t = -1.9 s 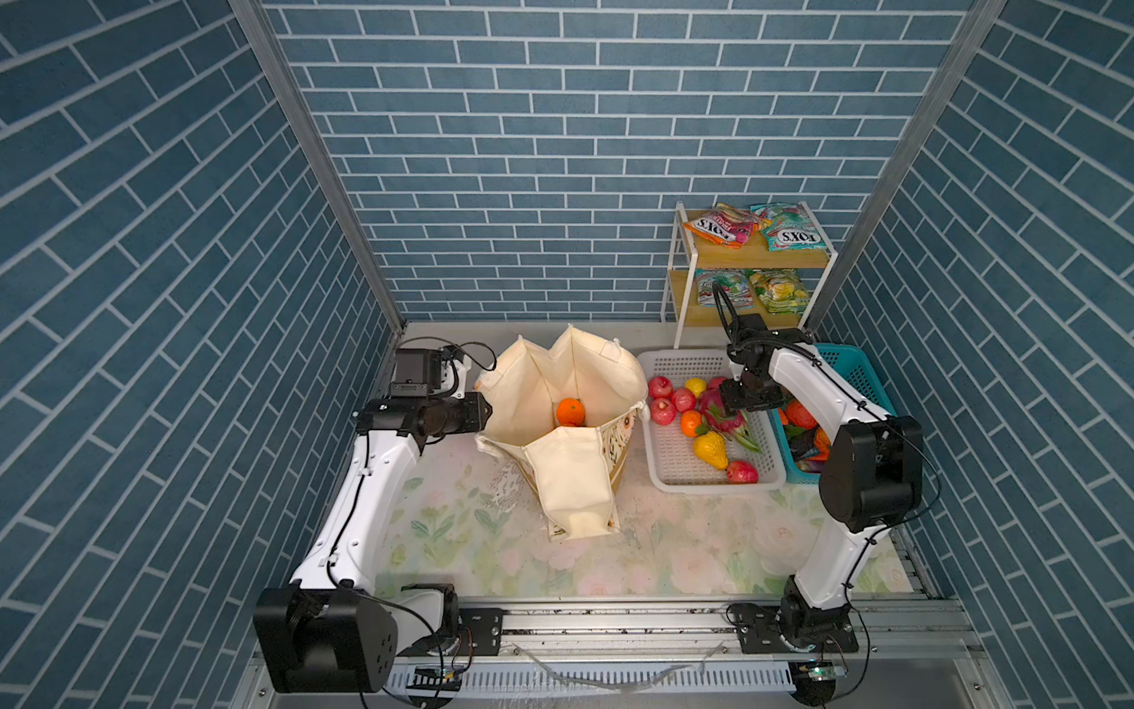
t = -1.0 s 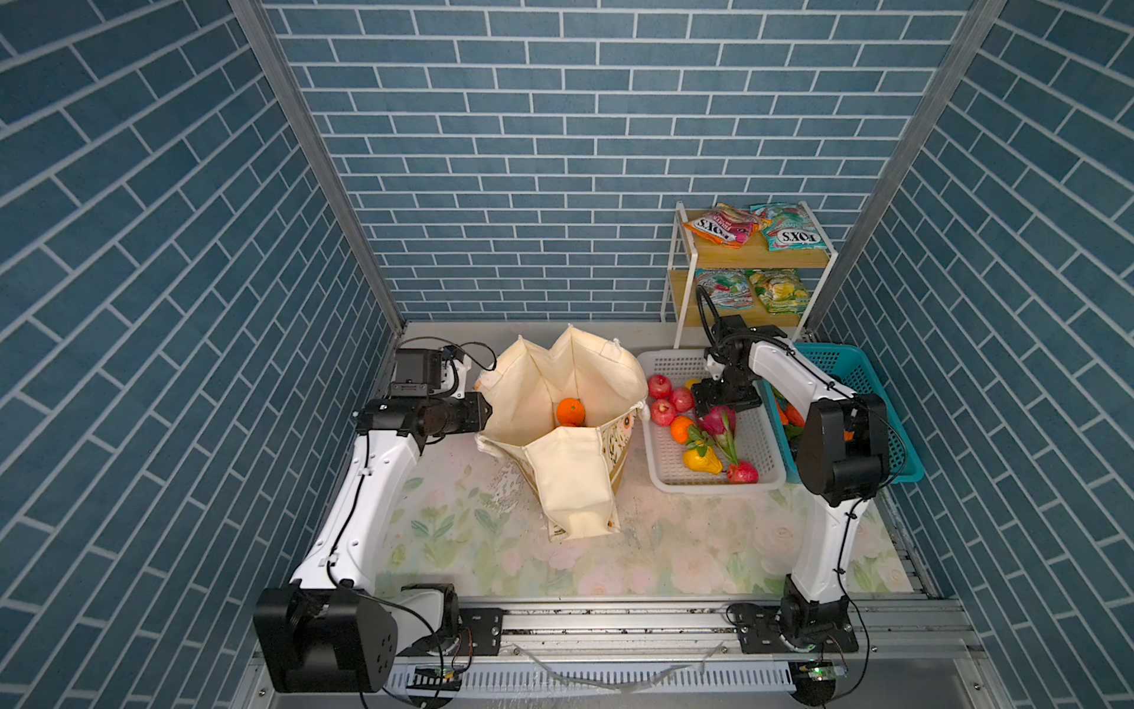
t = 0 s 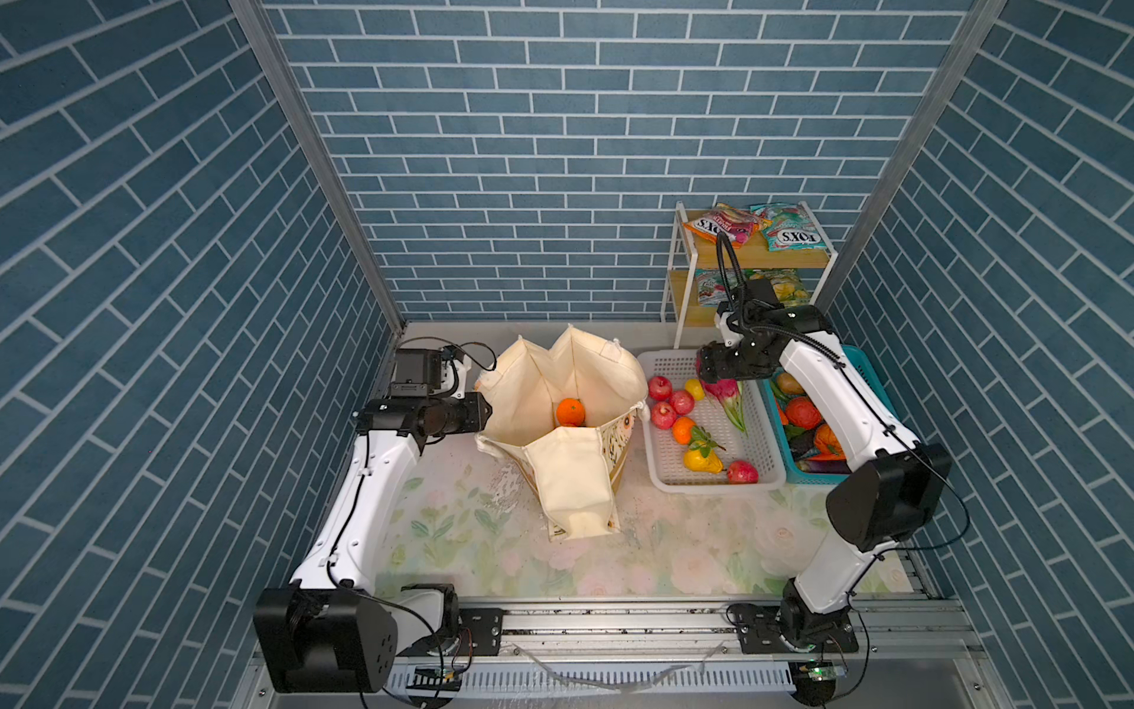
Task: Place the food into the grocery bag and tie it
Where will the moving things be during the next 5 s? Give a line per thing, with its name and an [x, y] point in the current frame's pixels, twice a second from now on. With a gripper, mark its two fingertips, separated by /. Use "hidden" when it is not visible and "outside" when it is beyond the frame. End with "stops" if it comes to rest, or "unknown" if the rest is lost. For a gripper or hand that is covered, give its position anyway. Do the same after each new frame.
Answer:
pink dragon fruit: [723, 386] [656, 350] [581, 332] [554, 371] [557, 399] [562, 411] stops
right gripper: [705, 379]/[703, 358] [649, 364]/[647, 342] [577, 354]/[575, 333] [549, 386]/[550, 365] [553, 413]/[555, 393] [558, 422]/[560, 404] [555, 422]/[553, 402] [631, 384]/[624, 354] [762, 377]/[766, 345] [820, 402]/[818, 377] [827, 421]/[819, 403]

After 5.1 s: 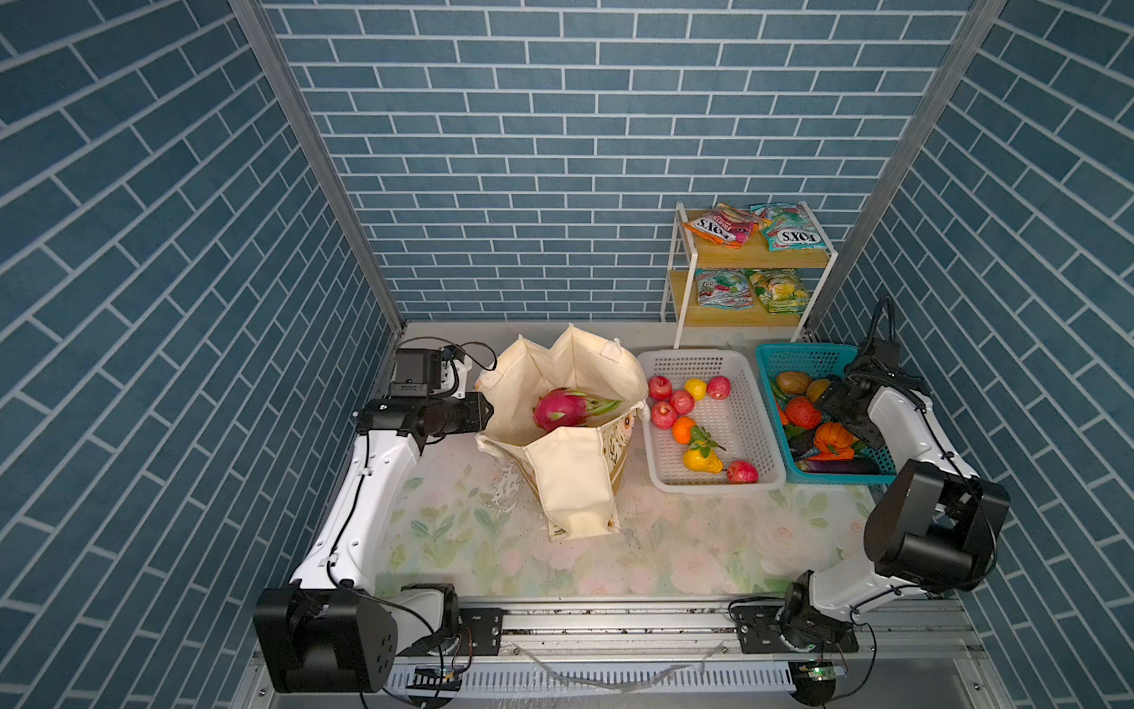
small orange pumpkin: [833, 438] [833, 440] [842, 436] hidden hidden [707, 347] [586, 363] [554, 381] [549, 397] hidden hidden
right gripper: [827, 424]/[819, 406] [824, 440]/[813, 420] [835, 441]/[824, 423] [839, 424]/[833, 405] [776, 409]/[773, 387] [702, 372]/[702, 347] [583, 386]/[583, 363] [552, 400]/[550, 379] [547, 414]/[541, 396] [542, 431]/[532, 413] [544, 427]/[532, 404]

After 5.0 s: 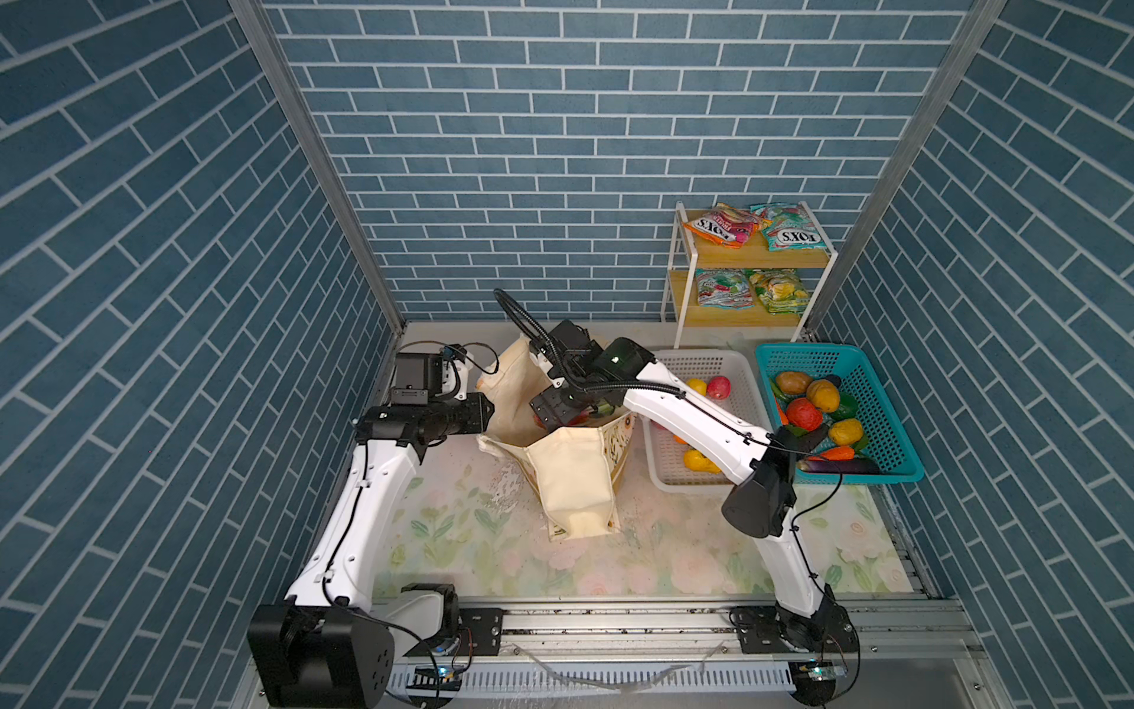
red tomato: [803, 413] [803, 413] [803, 413] [803, 413] [803, 413] [803, 413] [803, 415] [806, 415] [824, 383] [703, 339] [595, 364]
yellow-brown potato: [822, 395] [822, 395] [822, 395] hidden hidden hidden hidden hidden [804, 415] stops
right gripper: [544, 427]/[532, 404] [555, 415]/[540, 388] [574, 401]/[560, 372] [648, 396]/[634, 368] [729, 403]/[717, 377] [810, 409]/[799, 386] [808, 424]/[792, 402] [808, 424]/[796, 404] [820, 397]/[820, 376] [705, 356]/[702, 333] [596, 378]/[595, 356]

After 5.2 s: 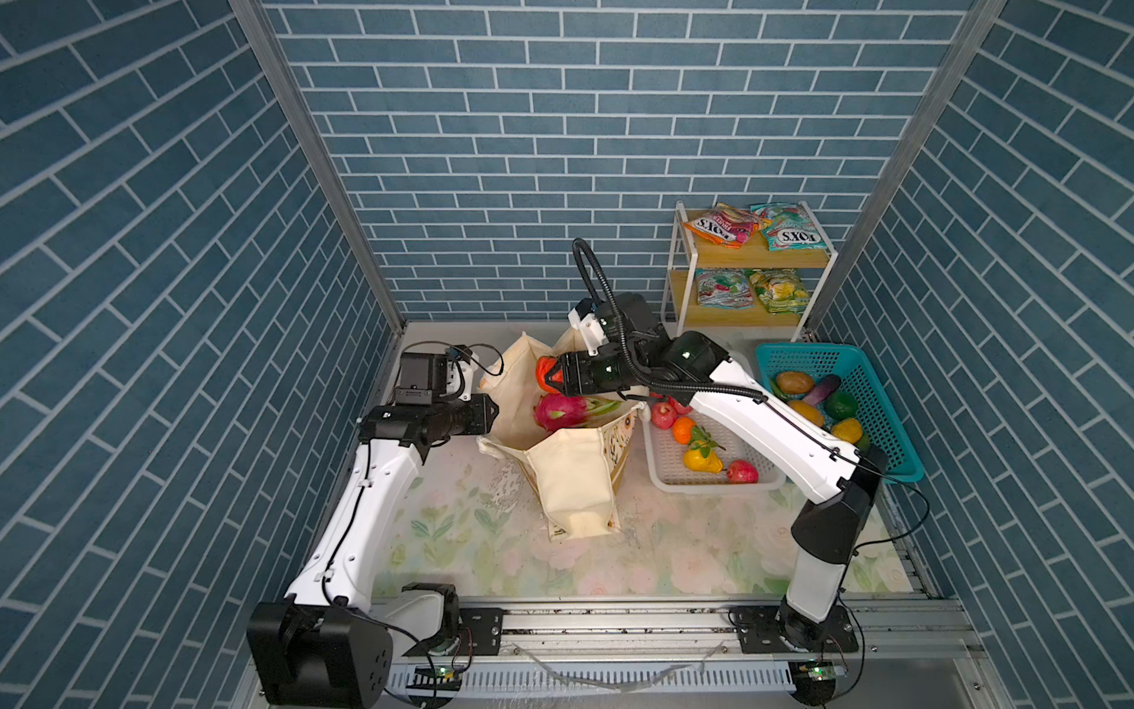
red tomato: [551, 374] [555, 386] [565, 406] [577, 422] stops
right gripper: [553, 386]/[553, 365] [553, 399]/[553, 378] [556, 415]/[553, 394] [558, 426]/[549, 402] [588, 393]/[576, 361] [685, 396]/[676, 367] [798, 410]/[792, 386] [830, 417]/[825, 393] [843, 421]/[837, 396] [838, 415]/[826, 396] [835, 410]/[819, 393]

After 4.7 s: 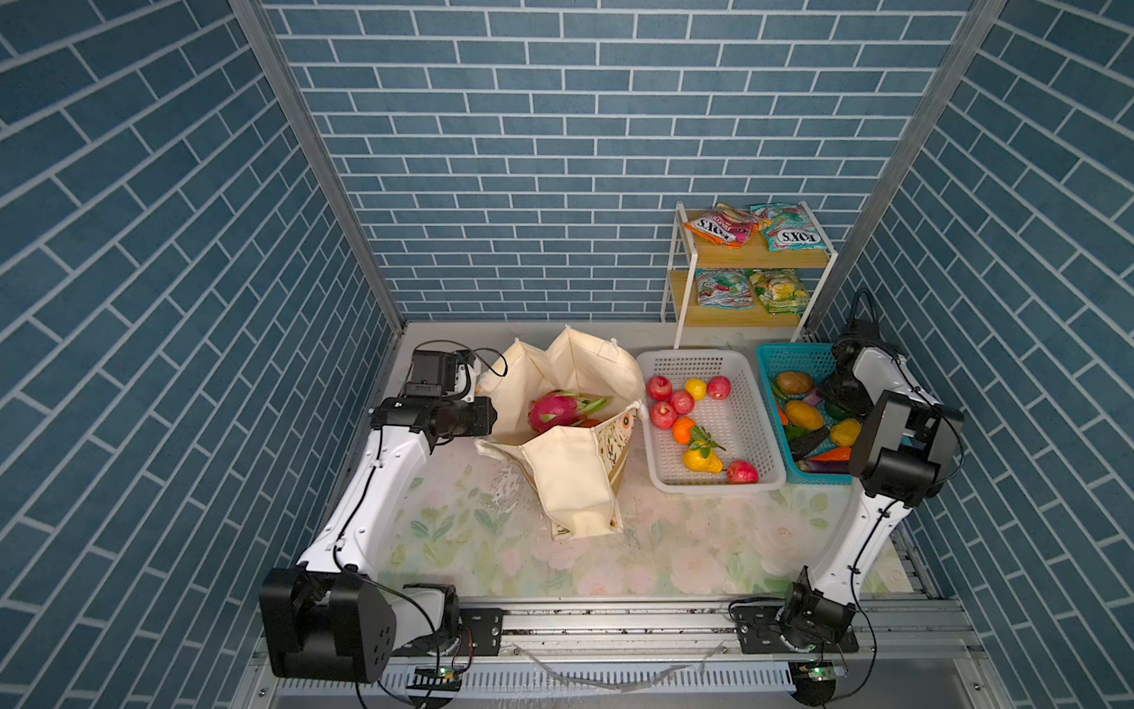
dark green round vegetable: [838, 406] [836, 406] [836, 406] [836, 406] hidden [737, 375] [621, 376] [560, 392] [560, 408] hidden hidden
right gripper: [836, 411]/[822, 393] [835, 409]/[817, 392] [833, 409]/[818, 393] [827, 405]/[816, 390] [796, 391]/[793, 371] [730, 388]/[731, 365] [618, 393]/[619, 370] [557, 408]/[555, 386] [556, 428]/[548, 407] [561, 435]/[549, 415] [629, 417]/[622, 393]

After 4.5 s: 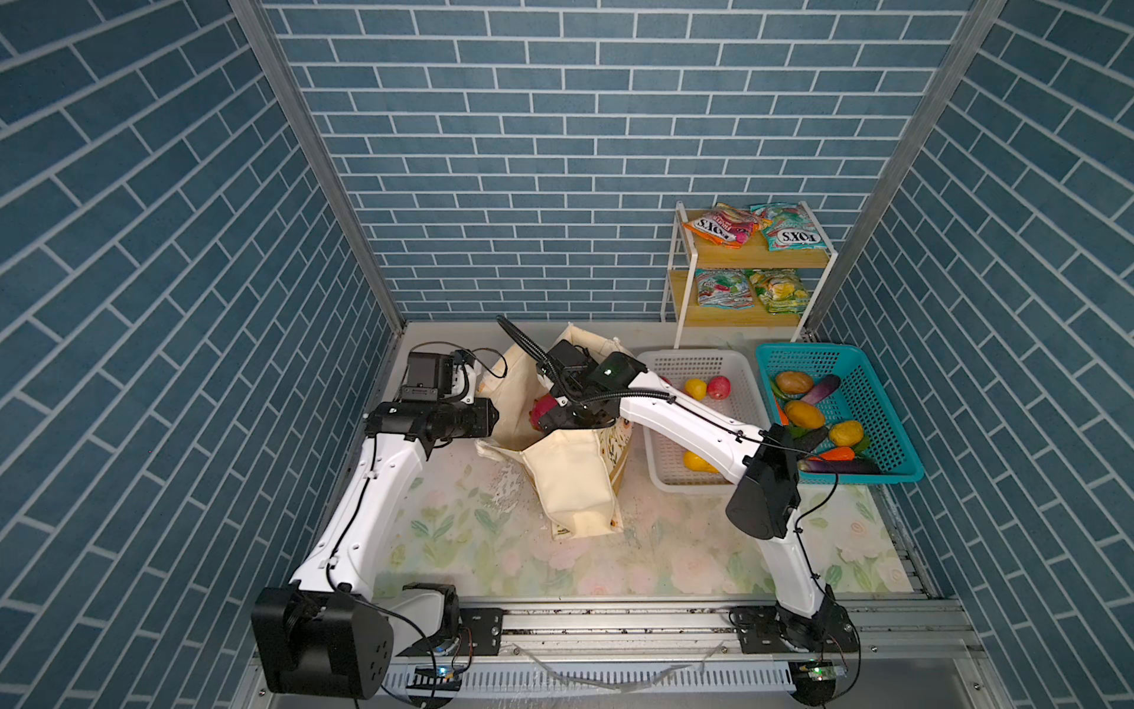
right gripper: [556, 436]/[544, 417] [624, 418]/[617, 394] [692, 401]/[690, 372] [755, 391]/[756, 360] [802, 412]/[796, 385] [825, 439]/[814, 411] [826, 438]/[813, 409] [823, 430]/[812, 401] [820, 423]/[810, 393] [817, 415]/[809, 385] [812, 410]/[803, 379]

